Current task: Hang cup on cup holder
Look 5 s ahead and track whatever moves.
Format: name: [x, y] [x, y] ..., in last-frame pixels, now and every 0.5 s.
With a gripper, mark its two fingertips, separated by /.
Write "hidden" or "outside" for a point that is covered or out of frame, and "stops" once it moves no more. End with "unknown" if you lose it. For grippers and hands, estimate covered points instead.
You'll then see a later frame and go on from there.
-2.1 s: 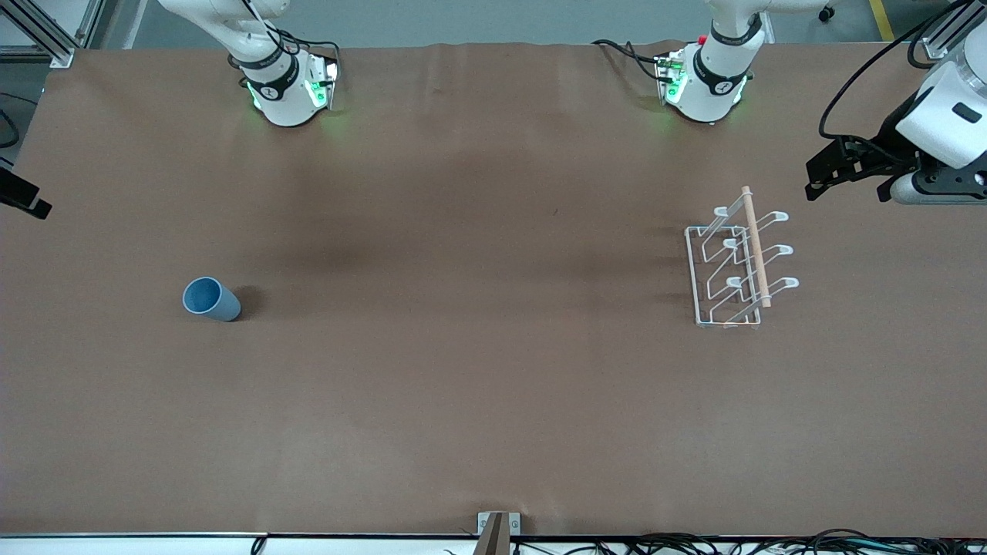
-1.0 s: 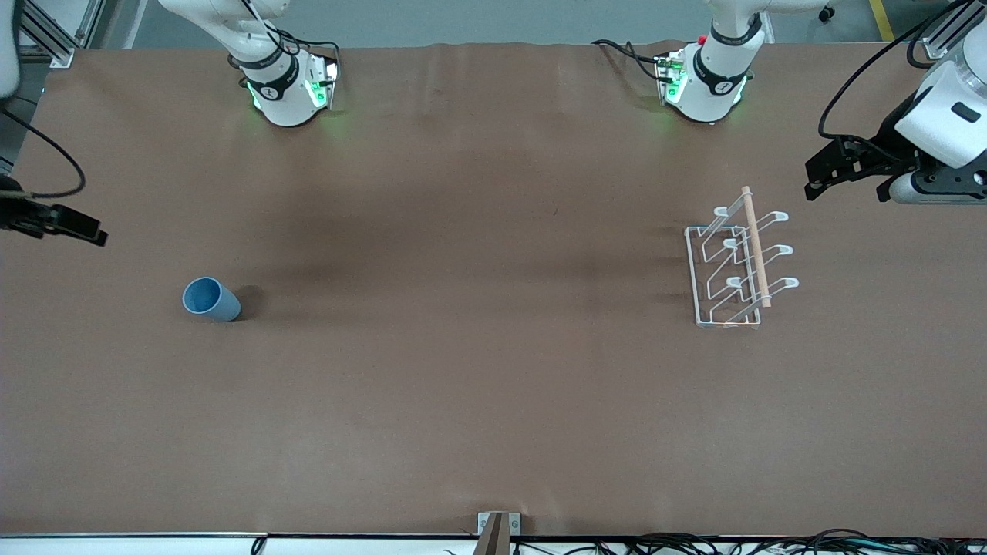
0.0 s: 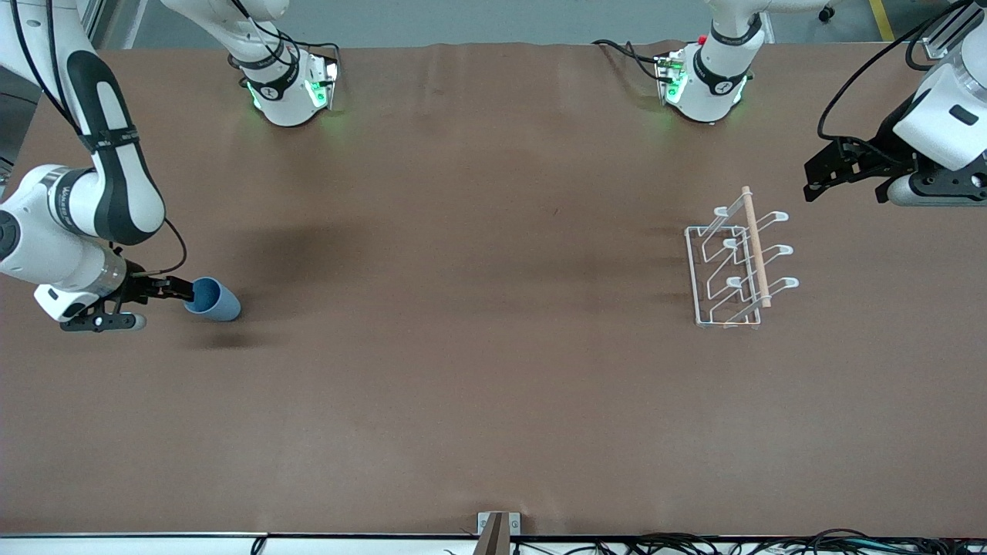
blue cup: [211, 299] [211, 299] [213, 303] [214, 306] [210, 301] [269, 286] [355, 256] [432, 229] [462, 217] [473, 214] [475, 214]
robot's left gripper: [809, 196]/[876, 197] [809, 196]/[875, 197] [809, 196]/[875, 197] [805, 195]/[871, 197] [805, 195]/[872, 197] [805, 195]/[872, 197] [802, 194]/[869, 197] [767, 181]/[832, 206] [697, 187]/[742, 232] [606, 168]/[630, 218] [537, 158]/[548, 208]
robot's right gripper: [144, 298]/[187, 296] [158, 305]/[196, 303] [176, 306]/[193, 305] [190, 305]/[194, 305] [187, 301]/[190, 301] [252, 287]/[254, 287] [355, 265]/[356, 264] [426, 238]/[426, 237] [460, 226]/[460, 225] stops

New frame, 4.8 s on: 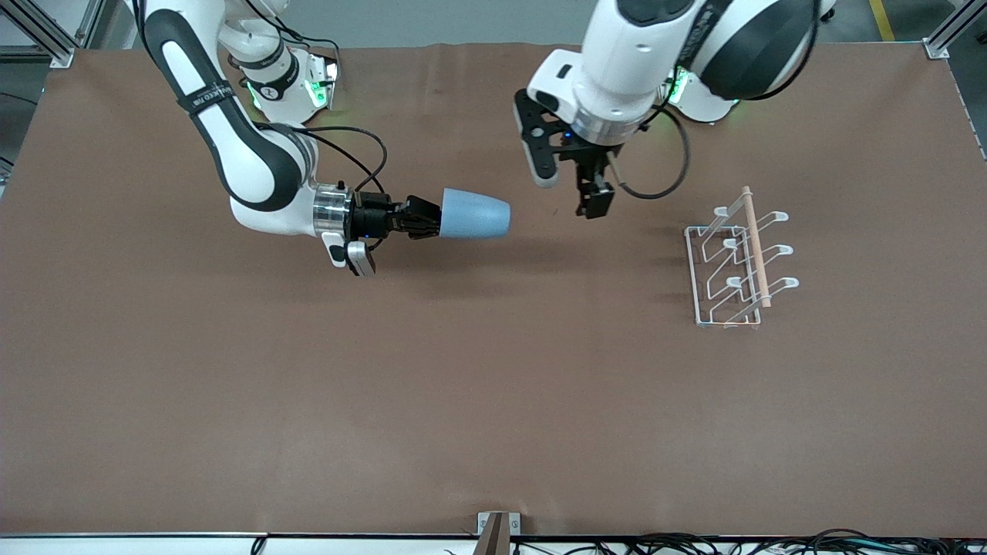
blue cup: [475, 214] [475, 214] [475, 214] [475, 214] [475, 214] [477, 215] [477, 216] [477, 216] [482, 222] [521, 220] [579, 225]
robot's left gripper: [564, 162]/[581, 212] [517, 161]/[526, 211] [498, 175]/[502, 224] [494, 184]/[496, 233] [490, 186]/[491, 235] [480, 194]/[480, 241] [478, 202]/[477, 242] [478, 203]/[477, 241] [485, 211]/[483, 249] [518, 202]/[518, 241] [581, 214]/[585, 251]
robot's right gripper: [465, 224]/[465, 223] [465, 224]/[465, 223] [465, 224]/[465, 223] [465, 224]/[466, 223] [467, 223]/[467, 222] [467, 223]/[468, 222] [466, 225]/[467, 224] [466, 225]/[467, 224] [464, 229]/[466, 216] [458, 233]/[460, 213] [412, 256]/[415, 237]

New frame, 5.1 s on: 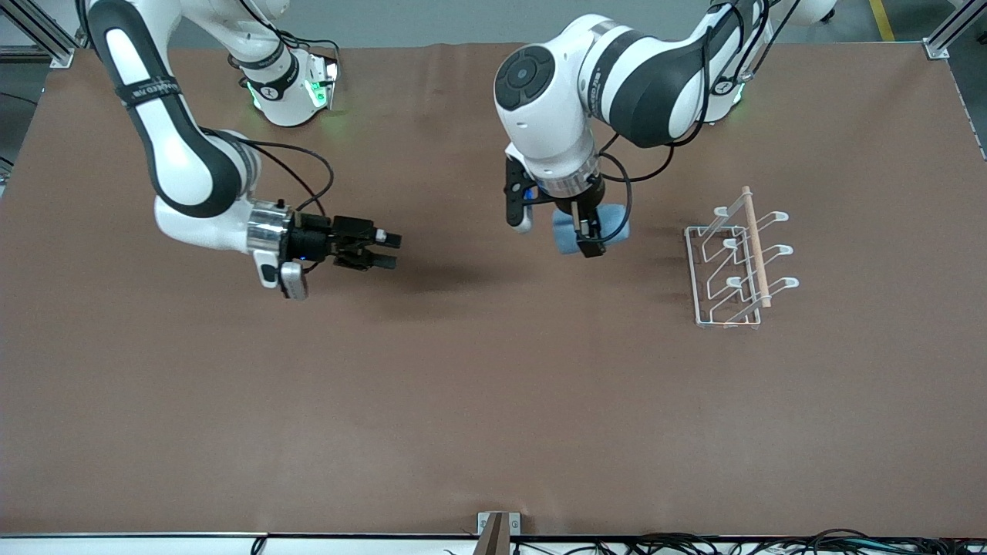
blue cup: [591, 227] [658, 227] [712, 251] [728, 263] [741, 274] [744, 279] [739, 279] [740, 279] [740, 278] [731, 283] [722, 290]
robot's left gripper: [594, 213]/[598, 250] [663, 210]/[670, 248] [716, 237]/[724, 275] [748, 256]/[752, 294] [757, 260]/[761, 299] [757, 263]/[759, 300] [754, 263]/[756, 300] [756, 263]/[759, 299] [756, 263]/[759, 299] [752, 254]/[758, 297] [749, 252]/[759, 296]
robot's right gripper: [398, 261]/[402, 242] [311, 281]/[331, 264] [200, 281]/[244, 276] [22, 236]/[90, 239] outside/[42, 192] outside/[53, 192] stops

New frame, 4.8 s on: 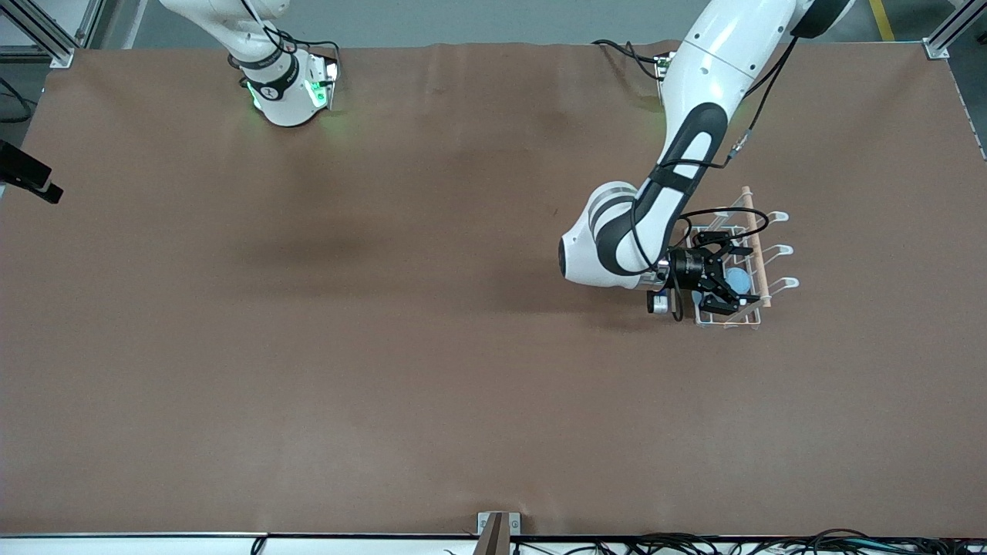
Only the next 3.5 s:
robot's left gripper: [753, 253]/[760, 297] [745, 255]/[762, 299] [741, 277]/[778, 316] [736, 294]/[796, 309] [789, 261]/[858, 270] [827, 205]/[901, 212] [819, 164]/[892, 172] [810, 169]/[880, 175]

